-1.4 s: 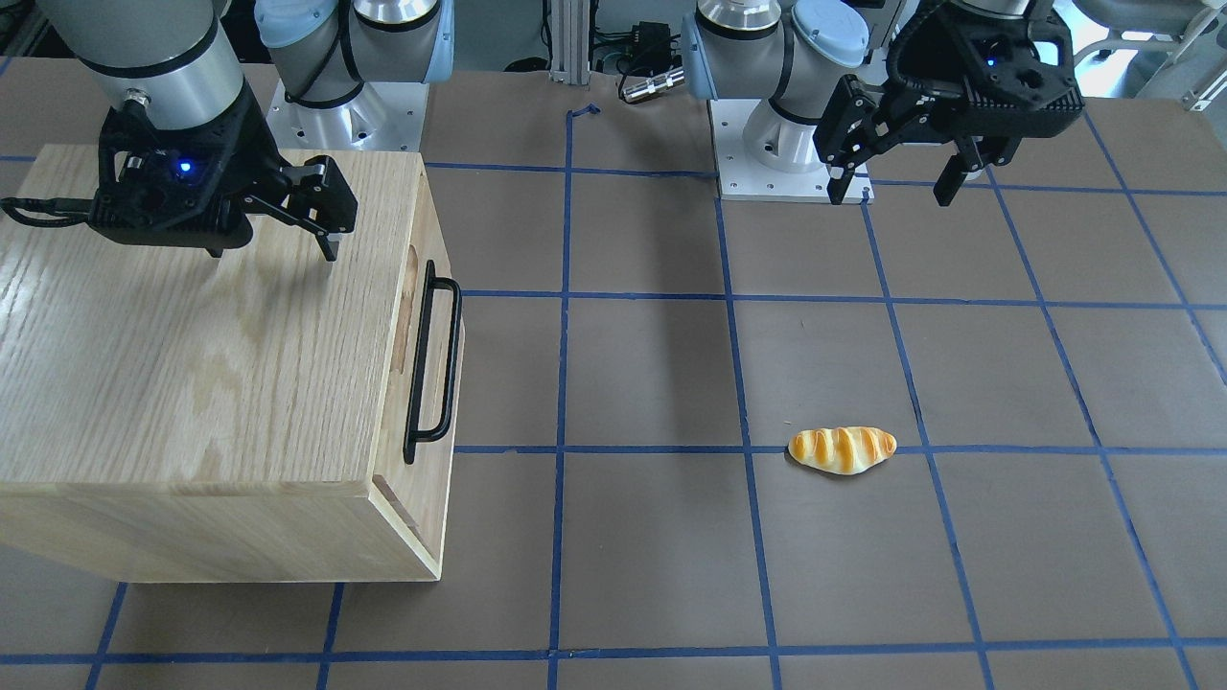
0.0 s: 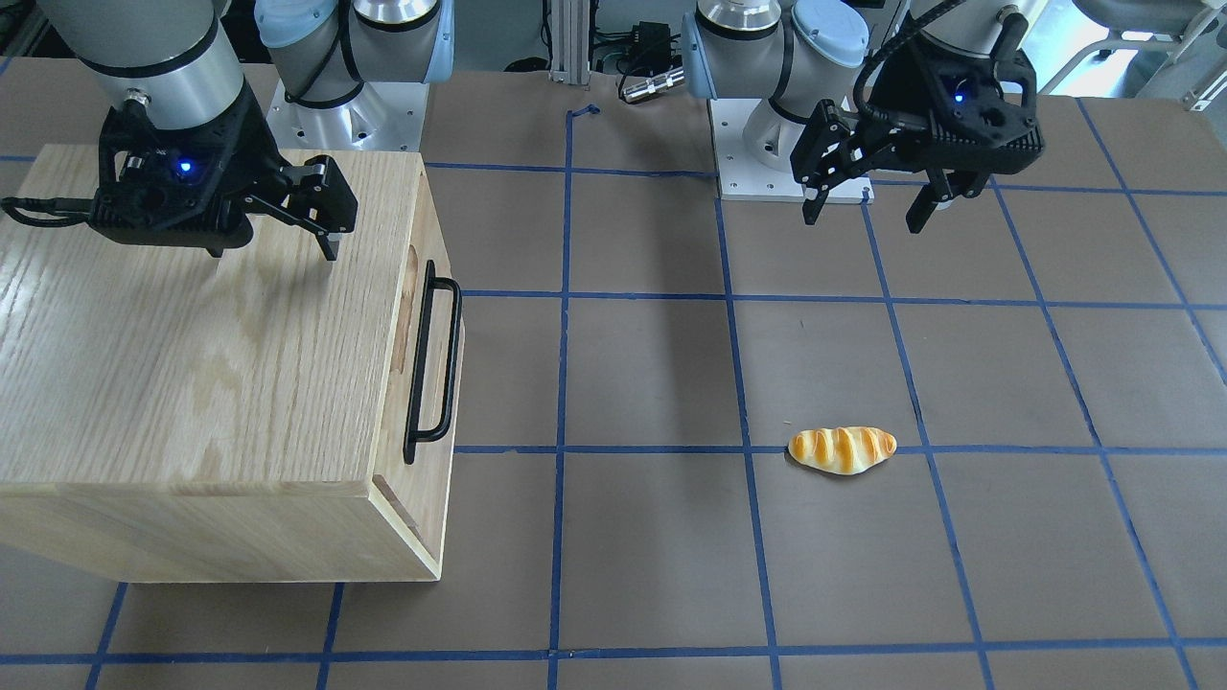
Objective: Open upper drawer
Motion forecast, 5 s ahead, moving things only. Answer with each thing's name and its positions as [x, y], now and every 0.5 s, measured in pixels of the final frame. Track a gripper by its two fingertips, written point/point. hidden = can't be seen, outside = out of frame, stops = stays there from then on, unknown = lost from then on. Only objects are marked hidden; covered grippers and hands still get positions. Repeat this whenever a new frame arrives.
robot's left gripper: [906, 226]/[812, 220] [806, 264]/[717, 269] [688, 322]/[603, 335] [578, 342]/[497, 364] [533, 346]/[455, 373] [513, 339]/[436, 365] [512, 339]/[436, 364] [516, 340]/[438, 363] [528, 348]/[447, 363] [536, 345]/[451, 349] [544, 345]/[459, 346]

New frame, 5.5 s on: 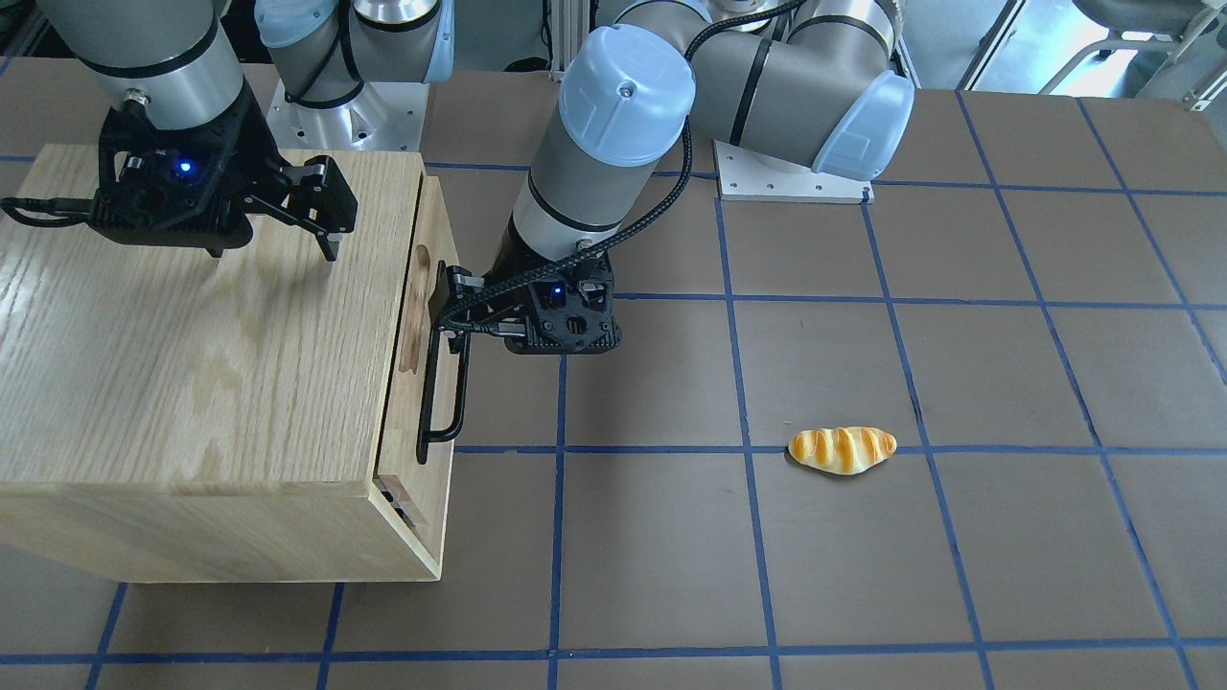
wooden upper drawer with black handle: [245, 347] [248, 347] [252, 347] [275, 347] [295, 347] [308, 347] [318, 347] [338, 348] [358, 348] [377, 349] [398, 349]
robot's left gripper: [542, 349]/[457, 350] [540, 364]/[456, 364] [550, 359]/[466, 352] [567, 361]/[483, 352] [590, 357]/[507, 345] [601, 360]/[518, 344] [608, 360]/[526, 341] [616, 365]/[535, 344] [636, 371]/[555, 345] [662, 366]/[583, 337] [682, 366]/[604, 334]

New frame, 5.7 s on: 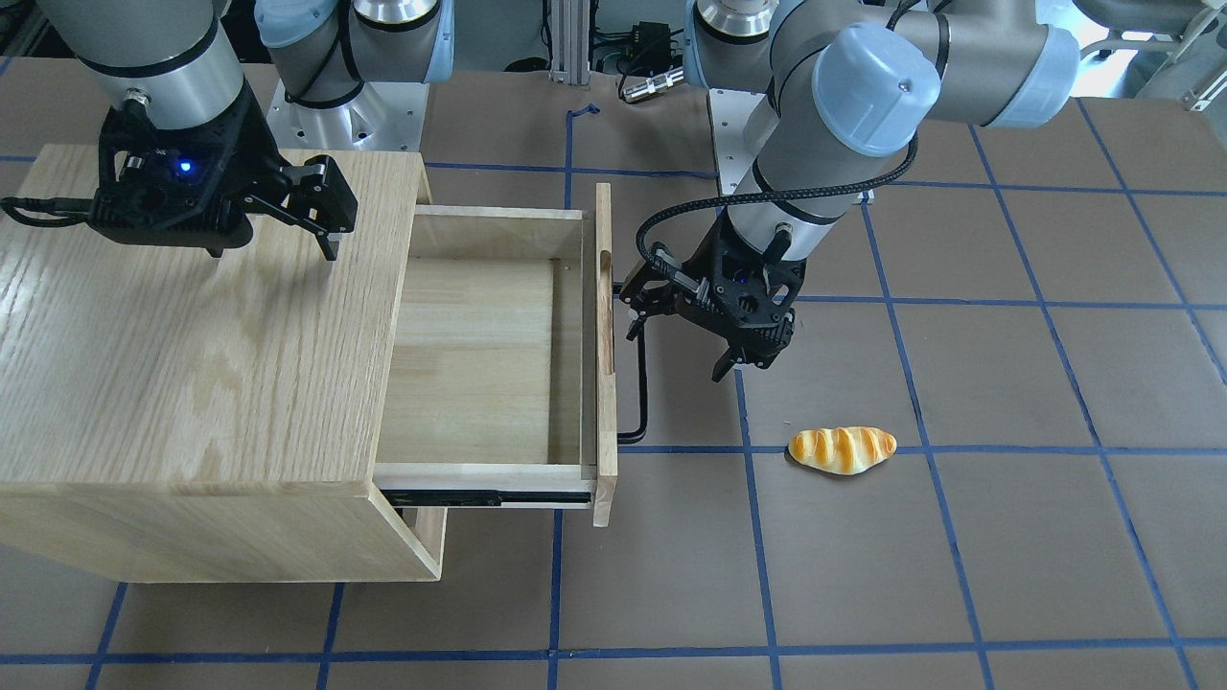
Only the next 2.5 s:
robot's left gripper: [712, 373]/[634, 337] [720, 375]/[643, 336] [738, 361]/[656, 323] [844, 280]/[750, 256] [933, 221]/[834, 211] [942, 216]/[843, 216]

